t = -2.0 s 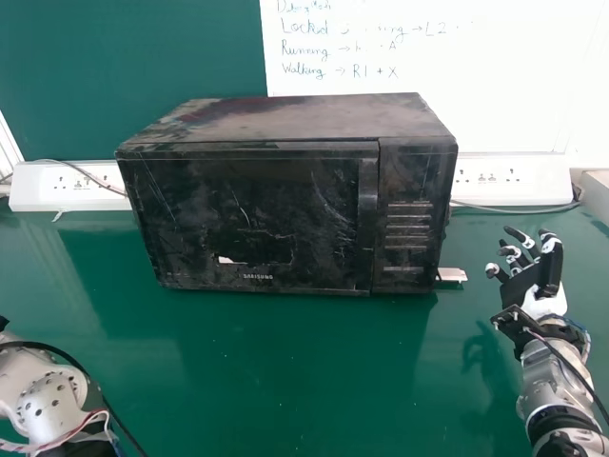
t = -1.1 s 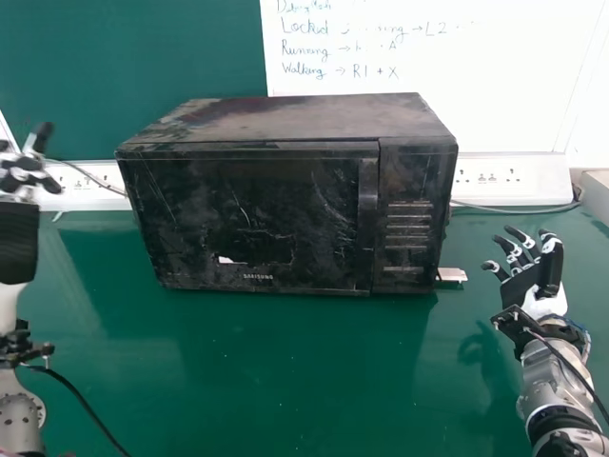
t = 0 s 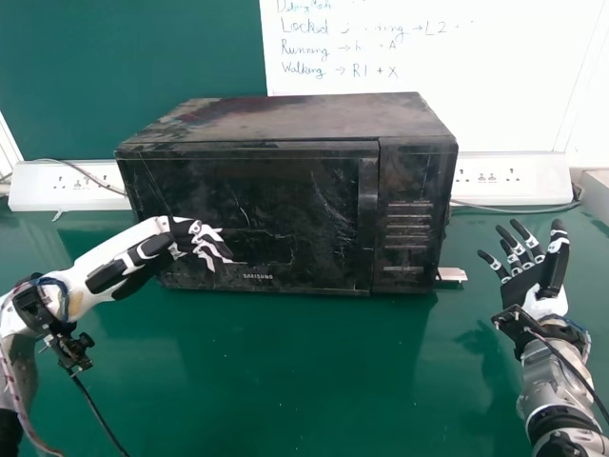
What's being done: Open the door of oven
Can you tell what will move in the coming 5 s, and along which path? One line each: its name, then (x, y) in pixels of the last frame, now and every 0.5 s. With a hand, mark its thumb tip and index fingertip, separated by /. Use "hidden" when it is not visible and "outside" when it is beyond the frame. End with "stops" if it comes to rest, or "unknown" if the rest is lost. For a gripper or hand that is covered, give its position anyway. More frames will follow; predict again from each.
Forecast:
left hand: (197, 222)/(233, 256) (211, 227)/(242, 256) (222, 226)/(261, 250) (233, 225)/(281, 243) (231, 200)/(300, 219) (218, 181)/(293, 203) (219, 177)/(294, 202) (228, 180)/(301, 204) (239, 184)/(308, 207) (249, 188)/(316, 210) (268, 180)/(326, 208)

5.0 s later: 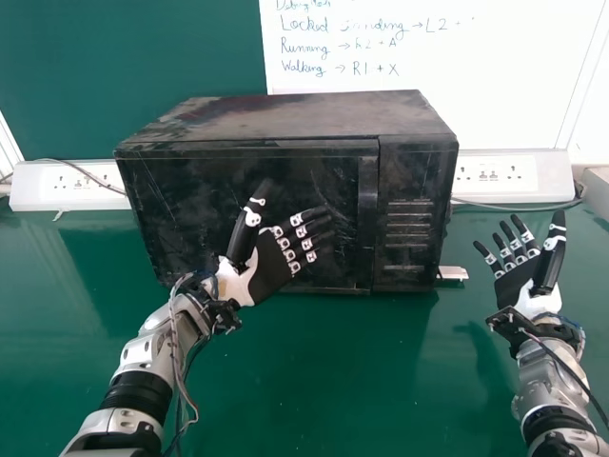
black microwave oven door: (255, 220) (255, 220) (261, 217) (261, 217) (265, 217) (266, 217) (269, 216) (273, 215) (276, 215) (278, 214) (282, 213)
left hand: (268, 180)/(326, 208) (281, 175)/(332, 205) (292, 174)/(340, 209) (312, 175)/(357, 211) (318, 175)/(361, 214) (324, 173)/(365, 216) (332, 173)/(370, 217) (340, 173)/(375, 217) (342, 173)/(378, 216) (345, 173)/(381, 216) (349, 174)/(386, 216)
right hand: (559, 210)/(513, 215) (556, 212)/(514, 216) (551, 213)/(513, 217) (551, 213)/(511, 217) (549, 213)/(508, 216) (545, 214)/(504, 217) (545, 215)/(503, 217) (545, 215)/(501, 217) (549, 216)/(504, 216) (552, 217)/(507, 217) (559, 217)/(510, 217)

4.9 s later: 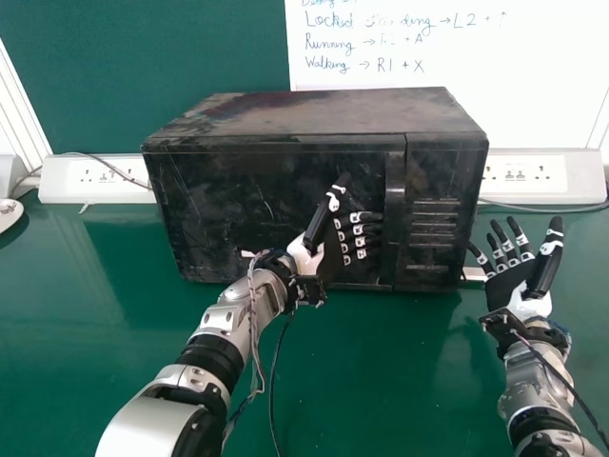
black microwave oven door: (281, 213) (287, 212) (296, 212) (293, 217) (290, 216) (289, 215) (288, 215) (287, 217) (285, 220) (282, 224) (276, 230)
left hand: (348, 173)/(384, 216) (353, 175)/(390, 217) (358, 177)/(397, 216) (385, 175)/(409, 216) (387, 169)/(411, 211) (387, 165)/(413, 206) (394, 165)/(417, 205) (395, 171)/(418, 210) (387, 181)/(417, 219) (379, 190)/(416, 227) (365, 197)/(416, 231)
right hand: (557, 217)/(509, 217) (567, 217)/(512, 215) (577, 218)/(519, 216) (578, 216)/(521, 215) (574, 217)/(519, 215) (570, 217)/(515, 216) (567, 218)/(512, 217) (566, 218)/(511, 217) (567, 217)/(510, 217) (566, 216)/(509, 217) (562, 216)/(507, 216)

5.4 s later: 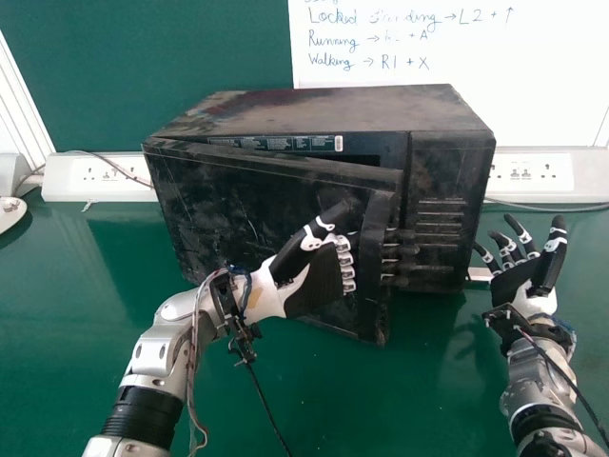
black microwave oven door: (272, 234) (266, 240) (262, 246) (256, 255) (245, 265) (233, 275) (222, 280) (205, 285) (174, 292) (132, 299) (97, 303)
left hand: (354, 202)/(416, 234) (325, 211)/(402, 243) (299, 223)/(388, 256) (266, 236)/(366, 276) (211, 254)/(325, 296) (163, 281)/(283, 314) (133, 287)/(257, 324) (94, 284)/(219, 328) (36, 297)/(163, 335) (3, 320)/(85, 359) outside
right hand: (559, 216)/(505, 215) (554, 215)/(499, 215) (552, 213)/(495, 215) (554, 212)/(496, 214) (559, 211)/(497, 212) stops

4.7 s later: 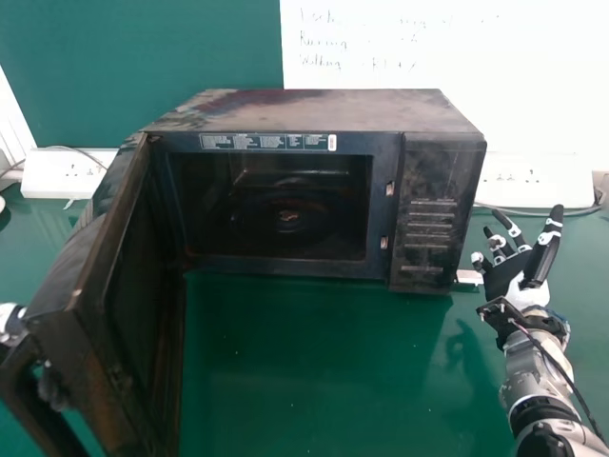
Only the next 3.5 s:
black microwave oven door: (114, 301) (86, 305) (63, 303) (39, 298) (30, 297) (34, 301) (38, 304) (41, 307)
right hand: (559, 205)/(493, 210) (551, 206)/(495, 208) (544, 208)/(494, 209) (556, 204)/(493, 213) stops

